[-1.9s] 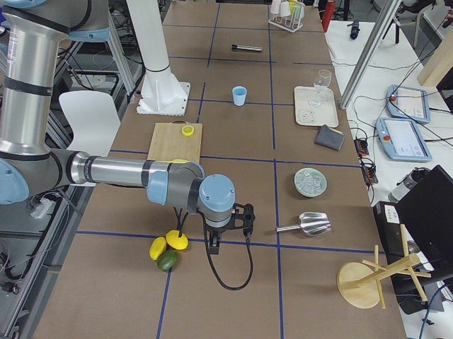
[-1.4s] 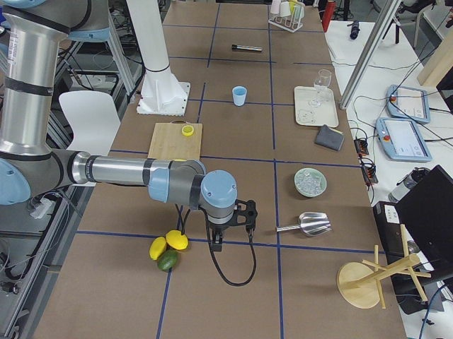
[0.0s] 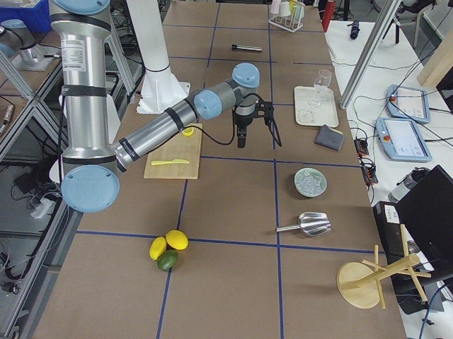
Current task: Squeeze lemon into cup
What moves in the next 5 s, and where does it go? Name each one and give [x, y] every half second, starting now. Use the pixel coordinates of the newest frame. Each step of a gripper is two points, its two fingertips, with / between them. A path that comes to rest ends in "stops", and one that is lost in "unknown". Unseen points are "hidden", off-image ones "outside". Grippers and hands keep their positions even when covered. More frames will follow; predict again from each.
robot's right gripper: [241, 129]/[240, 147] [225, 110]/[221, 125] [211, 108]/[206, 122] [198, 112]/[193, 125] [194, 117]/[190, 130] [192, 123]/[188, 136] [189, 124]/[185, 137] [189, 126]/[185, 137] [188, 127]/[186, 136] [189, 124]/[186, 131] [190, 121]/[188, 127]

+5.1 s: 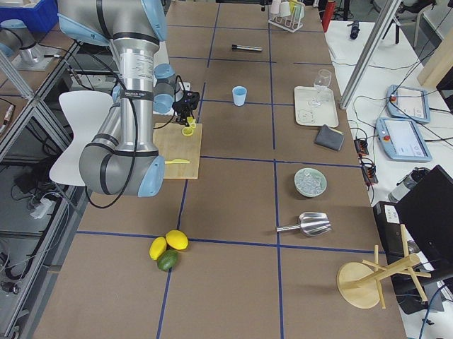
yellow lemon slice: [190, 123] [199, 112] [210, 99] [226, 87] [236, 83] [240, 83] [241, 85] [241, 87] hidden hidden hidden
robot's left gripper: [266, 6]/[262, 12] [265, 6]/[262, 12] [265, 6]/[262, 12] [265, 6]/[262, 12] [265, 6]/[262, 12] [265, 6]/[262, 12] [265, 6]/[262, 12] [265, 6]/[262, 12] [265, 6]/[262, 12] [265, 7]/[262, 12] [260, 19]/[258, 24]
robot's right gripper: [190, 121]/[188, 127] [197, 113]/[195, 119] [209, 95]/[207, 102] [226, 82]/[224, 87] [236, 79]/[234, 84] [240, 78]/[238, 83] [240, 83]/[238, 87] [239, 84]/[238, 89] [241, 80]/[236, 90] [242, 77]/[236, 90] [239, 86]/[235, 98]

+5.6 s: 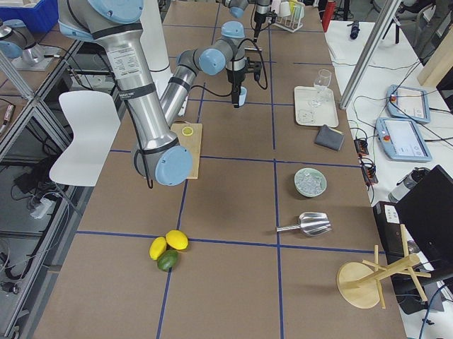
steel muddler with black tip: [247, 48] [247, 48] [247, 48] [249, 45] [252, 42] [254, 37] [257, 33] [256, 32] [254, 34] [252, 36] hidden
robot's left gripper: [256, 36]/[254, 42] [254, 45]/[252, 52] [254, 47]/[252, 53] [253, 50]/[253, 53] [258, 44]/[257, 46] [271, 26]/[270, 28] [267, 24]/[266, 26] [261, 33]/[260, 35] [256, 33]/[256, 34] [256, 32]/[255, 32] [258, 38]/[255, 39]
robot's right gripper: [239, 94]/[237, 107] [239, 94]/[237, 107] [239, 93]/[237, 107] [239, 93]/[237, 107] [240, 93]/[238, 107] [241, 92]/[239, 106] [242, 91]/[240, 106] [246, 91]/[243, 106] [248, 91]/[246, 106] [249, 92]/[246, 107] [250, 100]/[248, 116]

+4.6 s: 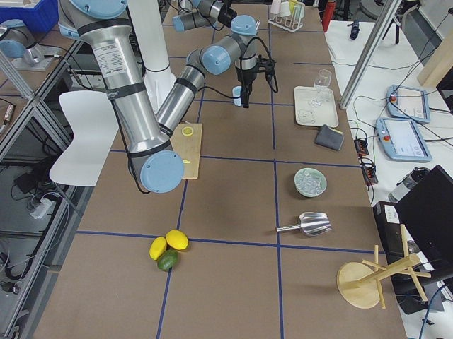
steel muddler with black tip: [251, 37] hidden hidden [249, 65] [250, 70] [251, 75] [247, 80] [245, 80] [250, 69] [256, 55] [262, 42]
robot's left gripper: [257, 34]/[255, 34] [258, 40]/[255, 41] [257, 51]/[254, 53] [256, 58]/[254, 60] [256, 62]/[254, 65] [257, 68]/[254, 70] [253, 74]/[251, 76] [250, 75]/[248, 77] [254, 59]/[251, 61] [266, 50]/[263, 52] [271, 41]/[268, 42]
robot's right gripper: [249, 92]/[246, 108] [251, 106]/[250, 122] [255, 137]/[259, 155] [257, 146]/[261, 165] [258, 146]/[262, 166] [258, 148]/[262, 167] [259, 149]/[263, 168] [259, 147]/[263, 167] [260, 147]/[264, 167] [258, 151]/[261, 172] [254, 159]/[256, 181]

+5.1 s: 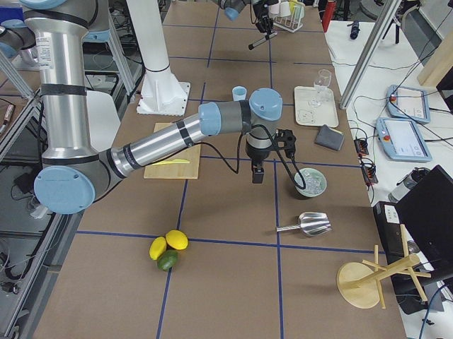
steel muddler with black tip: [263, 40] [258, 36] [253, 31] [249, 41] [247, 50] stops
robot's left gripper: [270, 39]/[268, 40] [263, 25]/[262, 26] [259, 27]/[259, 29] [257, 43]/[257, 45] [253, 53]/[253, 55] [252, 53]/[252, 56] [254, 46]/[254, 54] [262, 28]/[260, 35] [262, 3]/[258, 11] outside outside
robot's right gripper: [254, 159]/[256, 181] [254, 160]/[255, 182] [254, 160]/[255, 182] [253, 160]/[255, 182] [254, 160]/[255, 182] [254, 160]/[255, 182] [254, 159]/[256, 181] [255, 165]/[256, 187] [248, 174]/[248, 197] [243, 177]/[242, 201] [241, 178]/[240, 202]

